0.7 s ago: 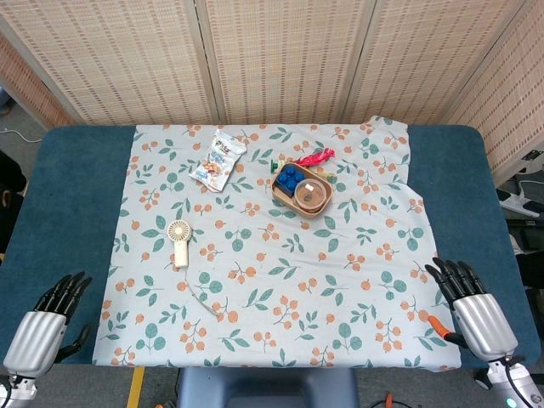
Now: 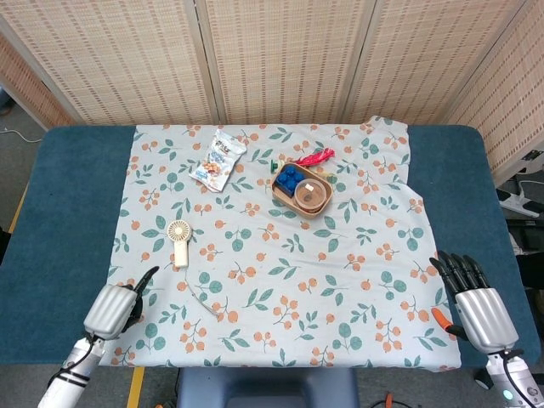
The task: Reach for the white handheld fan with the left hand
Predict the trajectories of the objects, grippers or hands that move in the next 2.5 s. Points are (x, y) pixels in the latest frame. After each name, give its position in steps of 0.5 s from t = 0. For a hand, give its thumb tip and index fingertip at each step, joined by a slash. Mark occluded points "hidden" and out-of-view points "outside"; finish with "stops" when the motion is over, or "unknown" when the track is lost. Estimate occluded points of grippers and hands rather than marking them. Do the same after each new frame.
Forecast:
left robot hand: (141, 298)/(158, 267) (154, 279)/(170, 250) (160, 272)/(175, 244) (165, 269)/(180, 242) (165, 270)/(181, 242) (162, 265)/(178, 235)

